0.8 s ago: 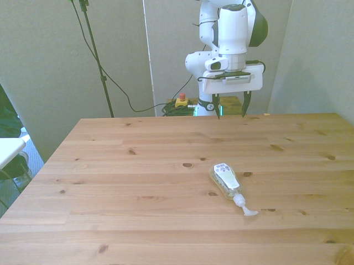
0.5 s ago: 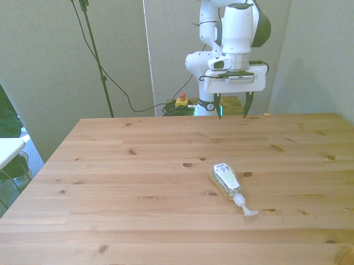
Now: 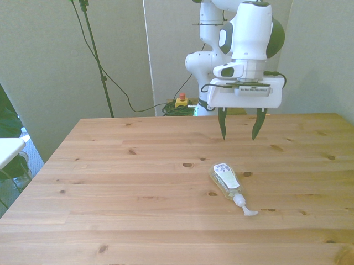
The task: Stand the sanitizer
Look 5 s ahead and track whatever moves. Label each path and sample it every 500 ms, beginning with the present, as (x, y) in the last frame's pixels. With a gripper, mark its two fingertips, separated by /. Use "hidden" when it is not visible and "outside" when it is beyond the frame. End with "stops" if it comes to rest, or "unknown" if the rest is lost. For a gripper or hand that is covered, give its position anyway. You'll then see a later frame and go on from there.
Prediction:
clear sanitizer pump bottle: (229, 185) (229, 185) (229, 185) (229, 185) (229, 185) (227, 186) (241, 182) (225, 166) (221, 159) (223, 156) (222, 152)
robot gripper: (224, 140)/(253, 140) (225, 186)/(258, 185) (224, 195)/(254, 194) (224, 204)/(251, 202) (224, 213)/(248, 211) (224, 212)/(236, 213) (233, 207)/(247, 208) (215, 167)/(227, 170) (213, 146)/(223, 149) (216, 141)/(226, 144) (215, 139)/(227, 143)

